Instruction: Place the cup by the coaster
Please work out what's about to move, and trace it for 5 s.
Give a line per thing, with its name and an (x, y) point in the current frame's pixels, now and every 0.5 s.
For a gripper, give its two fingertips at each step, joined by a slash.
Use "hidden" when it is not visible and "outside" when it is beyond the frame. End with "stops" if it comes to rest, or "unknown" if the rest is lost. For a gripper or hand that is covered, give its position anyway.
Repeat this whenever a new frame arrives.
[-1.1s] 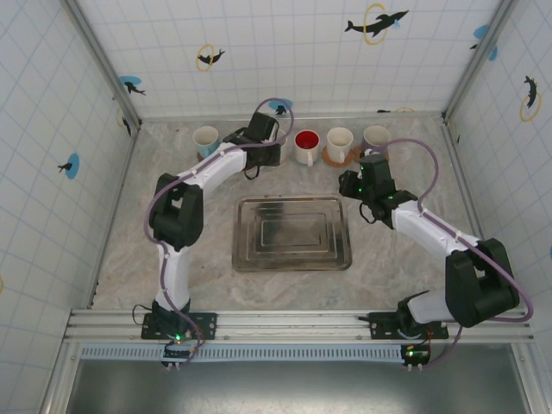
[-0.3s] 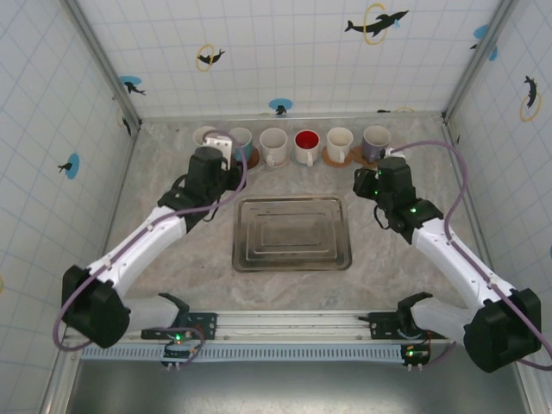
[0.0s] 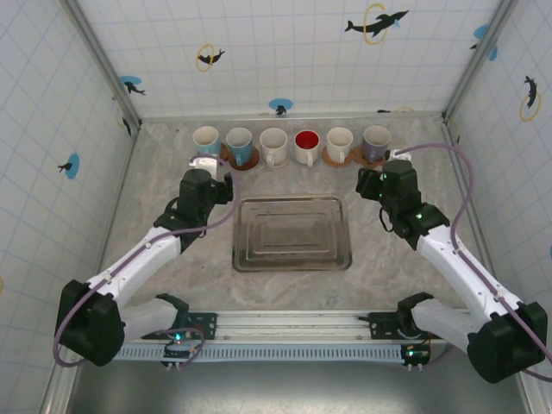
robot's left gripper: (202, 172)/(228, 174) (163, 183)/(193, 177) (162, 191)/(192, 186) (160, 196)/(190, 191) (162, 187)/(192, 183) stops
robot's right gripper: (361, 171)/(383, 176) (377, 167)/(410, 175) (391, 191)/(424, 200) (402, 197)/(434, 208) (397, 192)/(429, 201) (393, 186)/(424, 192) stops

